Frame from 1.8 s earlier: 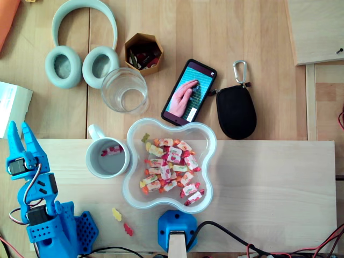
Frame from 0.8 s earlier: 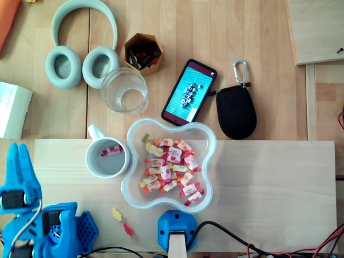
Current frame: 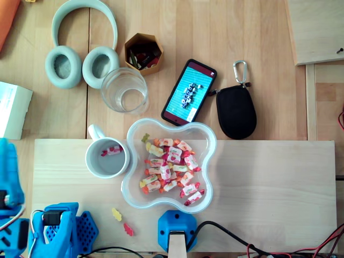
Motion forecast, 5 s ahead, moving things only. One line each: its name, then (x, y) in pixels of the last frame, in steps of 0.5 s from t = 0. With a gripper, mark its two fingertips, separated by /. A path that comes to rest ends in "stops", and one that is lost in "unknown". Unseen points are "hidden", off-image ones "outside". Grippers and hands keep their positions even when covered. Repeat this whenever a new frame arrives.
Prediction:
gripper: (11, 138)/(6, 134) (62, 152)/(68, 148) (109, 154)/(118, 150) (134, 180)/(146, 179) (135, 182)/(147, 180) (148, 175)/(163, 172) (155, 171)/(170, 168) (160, 168)/(175, 165) (159, 168)/(174, 165) (157, 170)/(172, 166) (161, 176)/(175, 173)

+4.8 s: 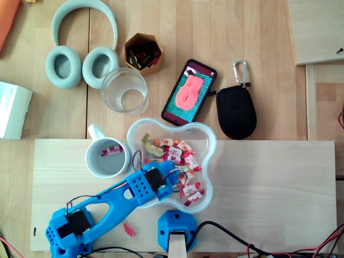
pink and white wrapped candy: hidden hidden hidden hidden hidden hidden (151, 109) (110, 81) (132, 90) (127, 87) (117, 84)
gripper: (161, 175)/(175, 171) (161, 176)/(175, 173) (161, 176)/(168, 174) (161, 175)/(166, 174) (162, 175)/(167, 174) (180, 159)/(184, 158) (136, 98)/(139, 95) (118, 84)/(120, 80) (138, 93)/(141, 90) (130, 88)/(133, 85) (125, 86)/(128, 82)

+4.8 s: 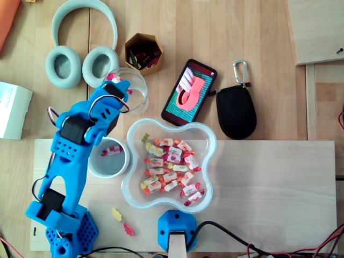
pink and white wrapped candy: (118, 83) (116, 84) (116, 85) (116, 86) (115, 93) (95, 111) (91, 123) (90, 133) (91, 145) (100, 154) (104, 157)
gripper: (125, 86)/(128, 82) (122, 87)/(125, 83) (121, 88)/(124, 84) (121, 89)/(124, 86) (119, 98)/(122, 94) (102, 113)/(105, 110) (93, 135)/(95, 131) (99, 133)/(101, 130) (96, 146)/(98, 143) (105, 155)/(107, 152) (111, 160)/(114, 158)

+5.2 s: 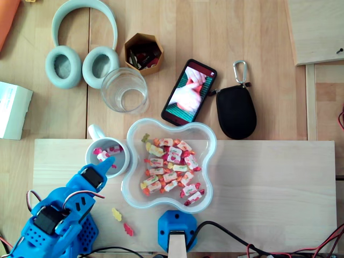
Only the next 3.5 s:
pink and white wrapped candy: (104, 157) (97, 154) (94, 154) (96, 159) (112, 163) (109, 164) stops
gripper: (111, 160)/(113, 158) (104, 155)/(106, 152) (100, 158)/(102, 155) (100, 160)/(102, 158) (100, 160)/(104, 155) (100, 155)/(104, 150) (55, 134)/(54, 131) (41, 124)/(39, 123)

